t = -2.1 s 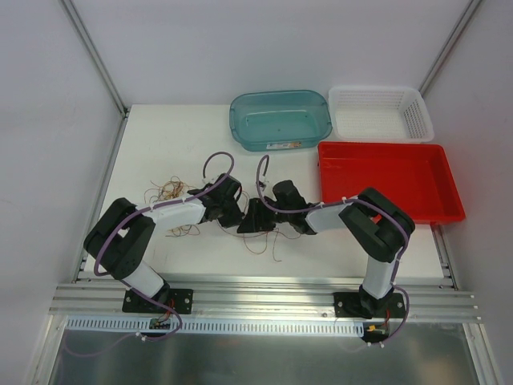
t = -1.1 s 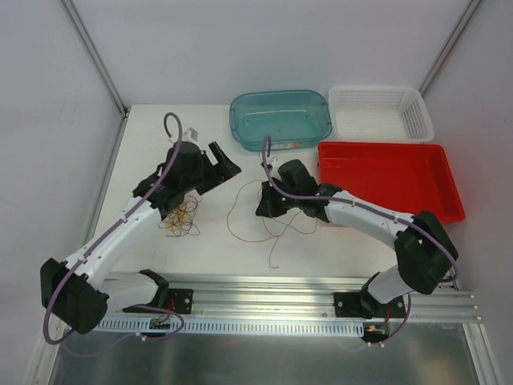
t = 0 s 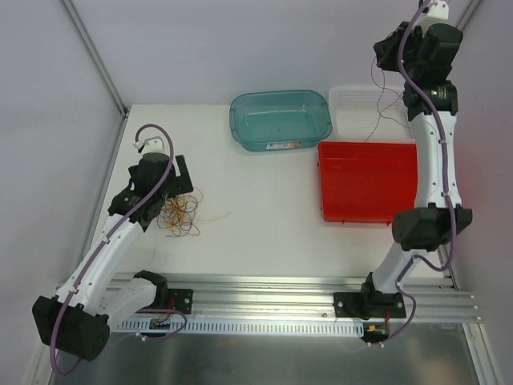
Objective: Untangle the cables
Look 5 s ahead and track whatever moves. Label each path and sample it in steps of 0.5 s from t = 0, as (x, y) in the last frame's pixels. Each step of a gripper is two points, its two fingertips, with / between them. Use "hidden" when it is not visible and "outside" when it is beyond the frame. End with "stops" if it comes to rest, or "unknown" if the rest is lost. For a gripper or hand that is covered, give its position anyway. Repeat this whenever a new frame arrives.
thin red cable: (383, 110) (378, 127) (371, 129) (367, 130) (367, 130) (367, 130) (368, 128) (370, 120) (368, 124) stops
robot's left gripper: (155, 186)/(186, 179) (158, 189)/(188, 184) (158, 189)/(189, 185) (161, 189)/(191, 184) (161, 189)/(191, 184) (161, 189)/(191, 184) (161, 189)/(191, 184) (161, 189)/(191, 185) (163, 192)/(193, 189) (163, 192)/(193, 189) (164, 196)/(194, 193)
robot's right gripper: (378, 45)/(378, 45) (369, 81)/(378, 85) (368, 100)/(388, 110) (359, 152)/(373, 162) (359, 165)/(371, 178) (363, 176)/(368, 183) (375, 156)/(375, 156) (389, 94)/(389, 94) (369, 107)/(382, 118) (371, 107)/(390, 118) (325, 142)/(351, 145)

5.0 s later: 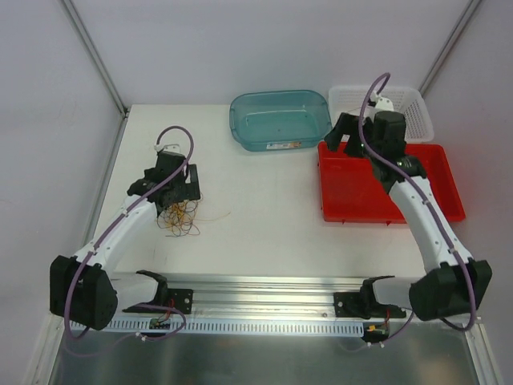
tangle of yellow and dark cables: (180, 210) (190, 215) (225, 226) (227, 226) (227, 225) (221, 223) (211, 218) (204, 217) (194, 217) (184, 212) (184, 212)
thin red cable: (181, 208) (194, 211) (230, 222) (231, 222) (231, 221) (229, 217) (250, 195) (291, 184) (337, 178) (348, 185) (318, 201)
thin red cable: (180, 212) (190, 216) (225, 228) (227, 228) (227, 227) (222, 225) (213, 221) (206, 219) (196, 219) (187, 216) (187, 215)
robot's left gripper: (164, 196)/(193, 192) (186, 208)/(203, 207) (217, 208)/(237, 215) (205, 218)/(231, 215) (210, 225)/(233, 217) (209, 227)/(226, 221) (198, 224)/(211, 217) (189, 224)/(204, 214) (175, 222)/(190, 211) (165, 216)/(185, 202) (163, 199)/(189, 189)
robot's right gripper: (328, 138)/(354, 142) (289, 208)/(314, 202) (288, 216)/(313, 210) (261, 209)/(282, 199) (247, 213)/(262, 204) (255, 207)/(255, 207) (289, 167)/(289, 167) (370, 148)/(370, 148) (438, 146)/(438, 146) (349, 166)/(349, 166) (364, 140)/(364, 140)

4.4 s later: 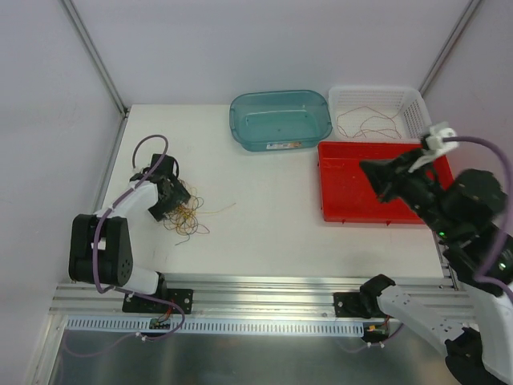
thin red cable: (353, 183) (322, 198) (291, 214) (269, 227) (267, 236) (265, 245) (264, 249) stops
robot's left gripper: (166, 216)/(184, 203) (162, 200)/(188, 189) (163, 200)/(190, 195) (166, 207)/(193, 202) (170, 208)/(196, 203) (171, 209)/(197, 204) (170, 209)/(196, 204) (170, 209)/(196, 204) (170, 209)/(196, 204) (170, 209)/(196, 204) (158, 211)/(186, 204)
robot's right gripper: (362, 160)/(362, 160) (359, 148)/(359, 148) (335, 114)/(335, 114) (287, 199)/(287, 199) (271, 237)/(277, 234) (264, 234)/(283, 223) (251, 239)/(269, 224) (247, 242)/(262, 227) (247, 241)/(262, 226) (242, 241)/(263, 224) (238, 252)/(255, 238)

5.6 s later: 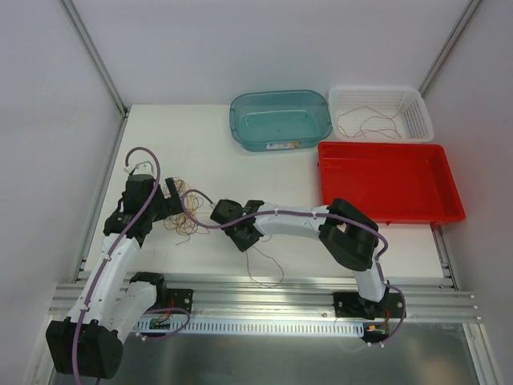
tangle of yellow and dark cables: (184, 210) (184, 210) (184, 210) (184, 210) (184, 210) (184, 210) (184, 211) (190, 212) (205, 211) (207, 211) (213, 215)
thin red cable: (262, 257) (276, 240) (334, 165) (357, 127) (366, 117) (370, 121) stops
thin red cable: (187, 214) (187, 214) (187, 214) (187, 214) (187, 214) (187, 214) (187, 214) (192, 216) (207, 215) (210, 215) (217, 219)
robot's left gripper: (151, 211)/(179, 202) (151, 211)/(179, 203) (151, 211)/(179, 203) (151, 211)/(179, 203) (155, 213)/(183, 206) (157, 212)/(184, 205) (160, 212)/(186, 202) (206, 205)/(221, 202) (235, 214)/(257, 219) (186, 208)/(211, 199) (203, 209)/(215, 205)
robot's right gripper: (245, 247)/(248, 245) (259, 225)/(259, 225) (316, 137)/(316, 137) (362, 96)/(362, 96) (373, 88)/(381, 96) (367, 88)/(386, 103) (322, 139)/(348, 144) (291, 203)/(316, 200) (295, 200)/(321, 195) (264, 220)/(284, 211) (238, 236)/(253, 224)

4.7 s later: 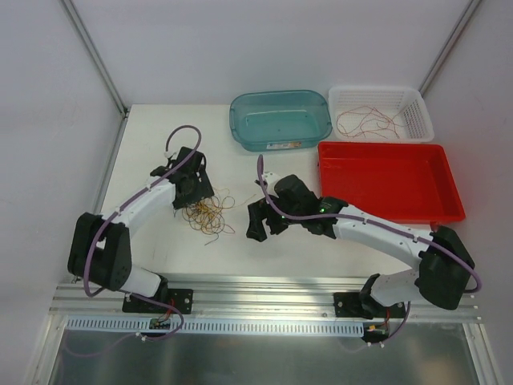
tangle of yellow and dark cables: (207, 211) (217, 218) (223, 221) (221, 217) (214, 207) (198, 201) (178, 194) (173, 199) (173, 205) stops
thin red cable: (210, 215) (221, 221) (227, 225) (229, 222) (257, 208) (301, 200) (309, 200) (286, 218) (259, 239) (253, 245) (254, 244)
robot's left gripper: (187, 204)/(208, 196) (213, 217)/(224, 213) (213, 217)/(225, 212) (211, 217)/(224, 212) (202, 212)/(214, 206) (183, 209)/(195, 202) (159, 197)/(169, 189) (147, 203)/(165, 190) (167, 215)/(192, 203) (176, 214)/(193, 206) (186, 213)/(192, 210)
robot's right gripper: (248, 234)/(266, 223) (236, 238)/(248, 228) (241, 246)/(247, 241) (248, 252)/(248, 252) (279, 227)/(279, 227) (343, 207)/(343, 207) (357, 211)/(357, 211) (320, 222)/(320, 222) (291, 246)/(304, 239) (251, 236)/(264, 226) (239, 244)/(245, 239)

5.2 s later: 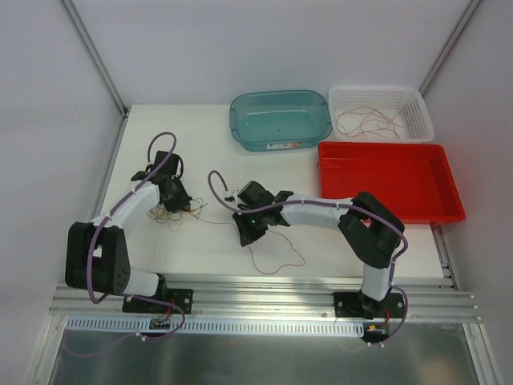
tangle of yellow and dark cables: (172, 207) (176, 206) (176, 211) (175, 211) (175, 215) (179, 220) (180, 221) (180, 220) (180, 219) (208, 219) (247, 217)
thin red cable: (255, 244) (258, 222) (280, 224) (292, 222) (287, 243) (283, 256) (282, 258) (282, 259) (281, 264) (296, 254) (328, 242)
robot's left gripper: (187, 209)/(189, 208) (194, 205)/(195, 204) (177, 203)/(181, 199) (181, 206)/(181, 205) (175, 205)/(178, 203) (187, 216)/(209, 210) (195, 240)/(208, 235) (199, 243)/(203, 241) (203, 230)/(203, 230) (185, 181)/(186, 180) (174, 201)/(174, 200)
robot's right gripper: (243, 244)/(243, 244) (270, 221)/(270, 221) (307, 218)/(307, 218) (325, 212)/(325, 212) (304, 230)/(304, 230) (297, 233)/(297, 233) (272, 246)/(282, 237) (231, 267)/(239, 255) (232, 266)/(232, 266) (265, 249)/(265, 249) (303, 211)/(303, 211)

